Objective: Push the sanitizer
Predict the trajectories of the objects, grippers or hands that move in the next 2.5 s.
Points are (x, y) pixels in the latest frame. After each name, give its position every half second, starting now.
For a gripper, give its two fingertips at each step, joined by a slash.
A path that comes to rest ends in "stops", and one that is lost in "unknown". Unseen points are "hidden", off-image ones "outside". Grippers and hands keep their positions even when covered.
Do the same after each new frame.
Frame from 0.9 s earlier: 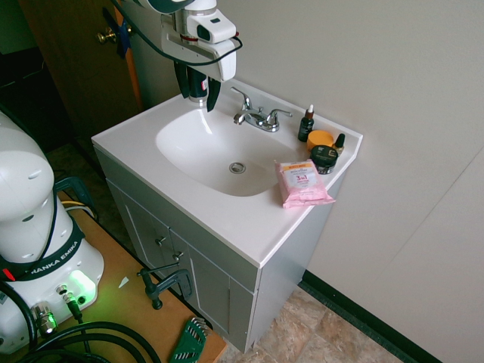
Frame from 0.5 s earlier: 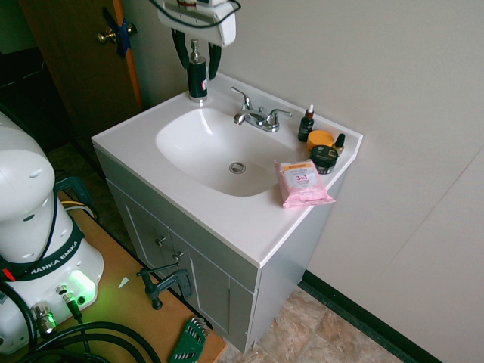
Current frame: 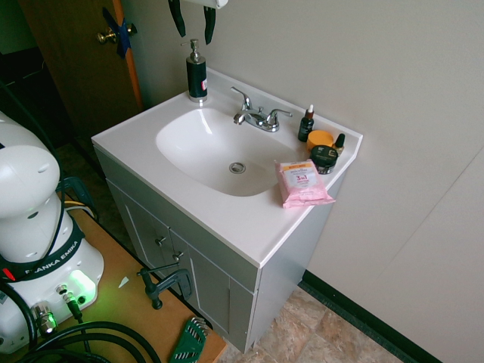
robot gripper: (183, 36)/(207, 44) (179, 31)/(196, 36) (185, 37)/(191, 39) (188, 38)/(190, 38) (190, 35)/(192, 35) (191, 31)/(194, 31)

